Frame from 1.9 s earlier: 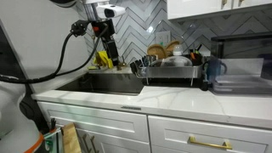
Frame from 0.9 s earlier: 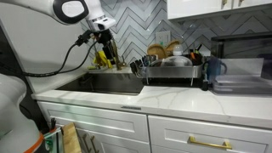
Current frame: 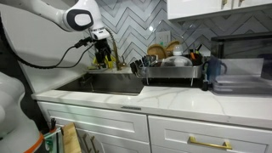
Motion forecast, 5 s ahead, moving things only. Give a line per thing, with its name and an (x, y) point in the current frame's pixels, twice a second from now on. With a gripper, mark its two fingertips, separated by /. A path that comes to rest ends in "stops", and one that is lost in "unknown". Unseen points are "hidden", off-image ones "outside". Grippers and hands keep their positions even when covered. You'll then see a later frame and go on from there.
yellow rubber glove: (102, 58) (102, 58) (102, 58) (102, 58) (102, 58) (102, 58) (102, 58) (102, 58) (102, 57) (102, 54) (104, 51)
gripper: (105, 68)/(110, 62) (100, 66)/(107, 59) (101, 63)/(109, 57) (102, 62)/(110, 57) (101, 58)/(110, 54) (101, 59)/(110, 55) (104, 59)/(108, 57) (106, 57)/(106, 57) (107, 54)/(107, 53) (107, 47)/(107, 47) (107, 43)/(107, 43)

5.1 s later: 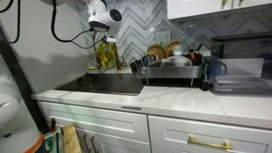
yellow rubber glove: (104, 50) (106, 45) (108, 41) (104, 38) (97, 33) (95, 32) (90, 27) (93, 27) stops
gripper: (107, 42)/(107, 42) (109, 37)/(109, 37) (110, 34)/(110, 34) (105, 32)/(106, 31) (96, 25)/(96, 25) (95, 24)/(95, 24) (90, 19)/(90, 18) (94, 18)/(94, 18) (94, 19)/(94, 19) (97, 20)/(98, 20) (94, 20)/(94, 20)

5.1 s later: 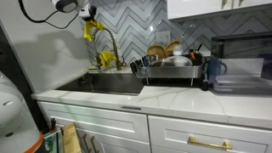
yellow rubber glove: (92, 28) (95, 29) (99, 29) (101, 29) (102, 31) (103, 32) (102, 33) stops
gripper: (94, 20)/(94, 20) (96, 21)/(96, 21) (106, 21)/(106, 21) (110, 25)/(110, 25) (107, 25)/(107, 25) (104, 24)/(104, 24) (104, 28)/(107, 24) (102, 32)/(109, 24) (102, 33)/(109, 26) (104, 37)/(111, 30) (103, 48)/(109, 41)

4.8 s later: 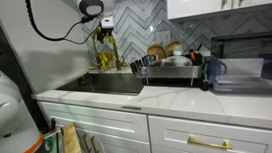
gripper: (102, 44)/(110, 37) (103, 51)/(110, 44) (104, 54)/(111, 47) (102, 59)/(109, 53) (102, 60)/(110, 54) (102, 62)/(109, 56) (103, 61)/(108, 59) (106, 60)/(106, 60) (108, 58)/(108, 58) (110, 51)/(110, 51) (113, 49)/(113, 48)

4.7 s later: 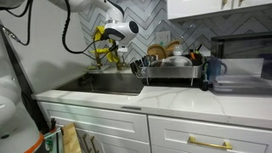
yellow rubber glove: (109, 55) (109, 53) (109, 52) (109, 52) (105, 48) (100, 44) (90, 37) (94, 30) (95, 30) (97, 28) (99, 26)
gripper: (111, 50)/(111, 50) (112, 48)/(113, 48) (109, 47)/(109, 47) (109, 43)/(109, 43) (109, 40)/(109, 40) (104, 34)/(104, 34) (95, 21)/(95, 21) (92, 17)/(92, 17) (93, 16)/(93, 16) (95, 14)/(95, 14) (97, 11)/(97, 11)

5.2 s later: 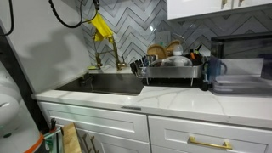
yellow rubber glove: (100, 25) (101, 24) (98, 23) (98, 23) (99, 26) (97, 26) (98, 25) (98, 24) (98, 23) (99, 26) (99, 33)
gripper: (98, 10)/(98, 10) (98, 9)/(98, 9) (95, 8)/(94, 8) (96, 10)/(96, 10) (96, 11)/(95, 11) (96, 14)/(96, 14) (96, 14)/(96, 14) (97, 12)/(97, 12) (97, 11)/(97, 11) (97, 15)/(97, 15) (100, 17)/(95, 14)

